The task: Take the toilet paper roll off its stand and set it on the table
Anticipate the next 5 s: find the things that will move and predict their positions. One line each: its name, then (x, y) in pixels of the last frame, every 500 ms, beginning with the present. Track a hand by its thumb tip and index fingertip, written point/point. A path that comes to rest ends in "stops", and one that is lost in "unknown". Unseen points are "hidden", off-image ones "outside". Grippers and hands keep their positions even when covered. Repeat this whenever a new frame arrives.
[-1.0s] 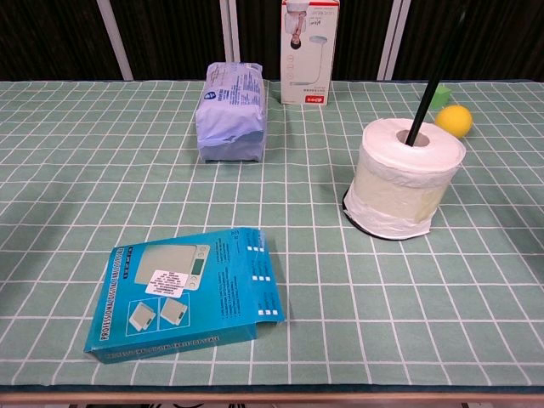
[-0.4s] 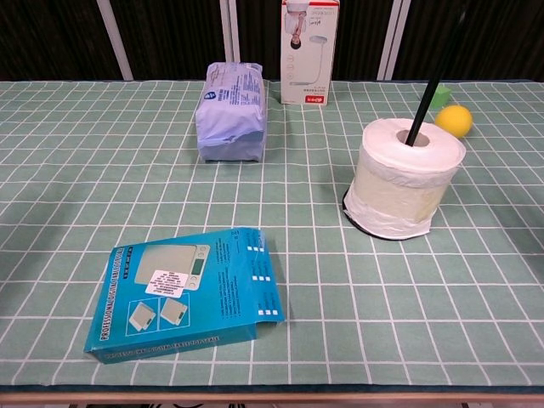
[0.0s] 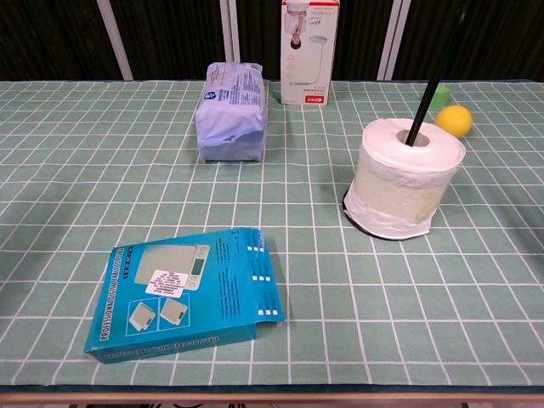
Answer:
white toilet paper roll: (404, 178) (404, 178) (404, 178) (403, 178) (388, 177) (378, 168) (373, 164) (378, 140) (425, 36) hidden hidden
black wire roll stand: (409, 146) (409, 146) (409, 146) (409, 146) (398, 143) (387, 137) (383, 136) (382, 136) (388, 127) stops
black five-fingered robot hand: outside outside (455, 194)/(464, 133) (409, 205)/(428, 145) (382, 201)/(400, 148) (370, 188)/(388, 140) (364, 181)/(382, 134) (370, 158)/(391, 110) (422, 43)/(444, 7) outside outside

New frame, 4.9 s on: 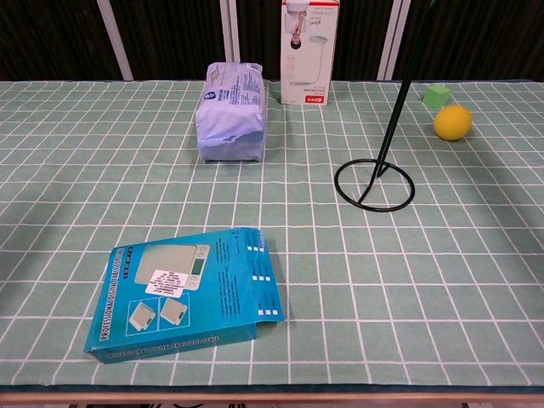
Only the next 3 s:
white toilet paper roll: hidden hidden (502, 188) (468, 213) (467, 227) (473, 230) (474, 230)
black five-fingered robot hand: outside outside outside (471, 240)/(483, 176) (487, 241)/(481, 164) outside outside

